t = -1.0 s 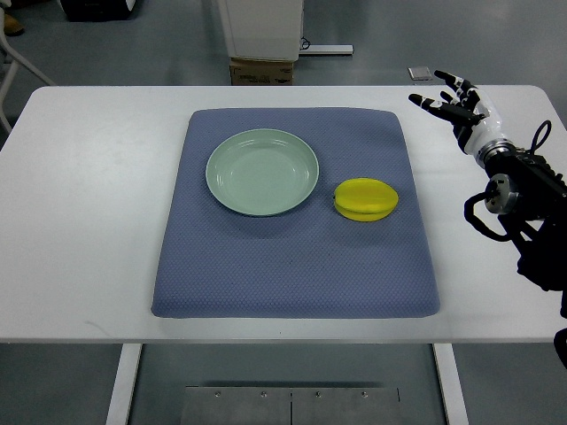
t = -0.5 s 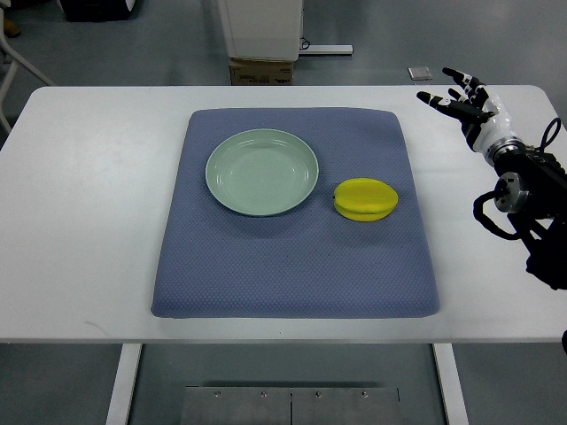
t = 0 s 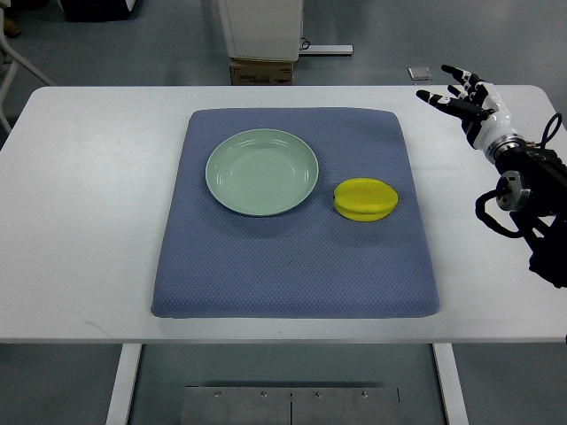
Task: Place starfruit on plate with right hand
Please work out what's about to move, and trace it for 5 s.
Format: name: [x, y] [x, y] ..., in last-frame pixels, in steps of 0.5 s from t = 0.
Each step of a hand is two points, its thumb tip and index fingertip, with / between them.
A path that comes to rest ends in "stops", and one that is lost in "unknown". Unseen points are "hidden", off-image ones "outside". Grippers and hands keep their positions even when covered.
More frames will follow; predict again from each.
yellow starfruit: [366, 199] [366, 199] [366, 199] [366, 199] [366, 199] [366, 199] [364, 196] [362, 191] [333, 158] [292, 138] [290, 131]
five-fingered robot hand: [416, 93]/[441, 67] [412, 113]/[422, 74] [380, 143]/[375, 96] [362, 171]/[346, 122] [364, 197]/[341, 151] [364, 221]/[334, 179] [362, 214]/[336, 179] [356, 206]/[335, 175] [327, 172]/[306, 140] [287, 152]/[267, 120] [284, 146]/[266, 112]

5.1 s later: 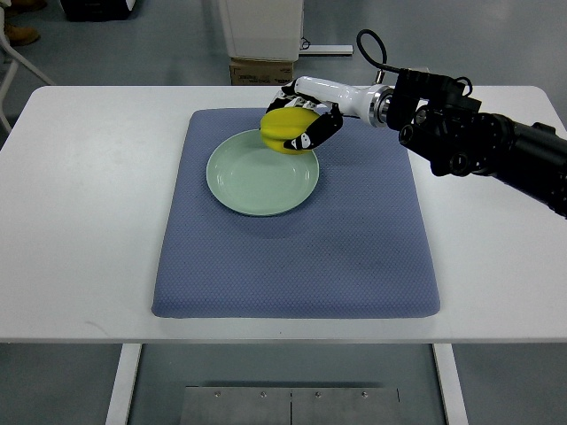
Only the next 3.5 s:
yellow starfruit: [291, 130] [275, 150] [277, 164] [289, 173] [282, 175] stops
five-fingered robot hand: [284, 145]/[267, 112] [269, 165]/[249, 133] [271, 178]/[253, 146] [283, 186]/[266, 153] [280, 179]/[261, 139] [287, 131]/[282, 87] [326, 79]/[343, 41] [363, 84]/[389, 56]

